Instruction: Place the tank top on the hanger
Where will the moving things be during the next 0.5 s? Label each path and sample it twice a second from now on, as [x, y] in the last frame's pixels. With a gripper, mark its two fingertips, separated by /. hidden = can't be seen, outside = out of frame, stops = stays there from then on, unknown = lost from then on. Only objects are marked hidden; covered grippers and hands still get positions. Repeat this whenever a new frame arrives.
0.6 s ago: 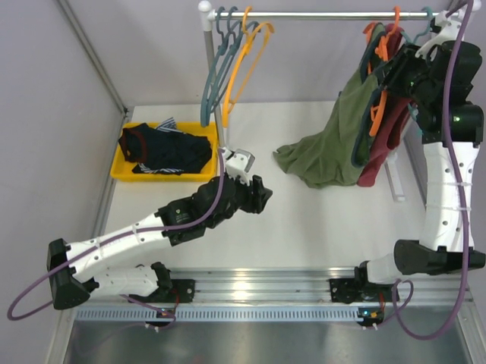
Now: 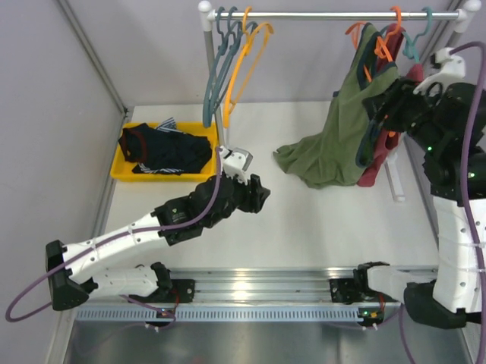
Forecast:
robot's left gripper: [254, 185]/[269, 191] [237, 193]/[252, 196]
robot's right gripper: [363, 99]/[380, 101] [286, 182]/[299, 179]

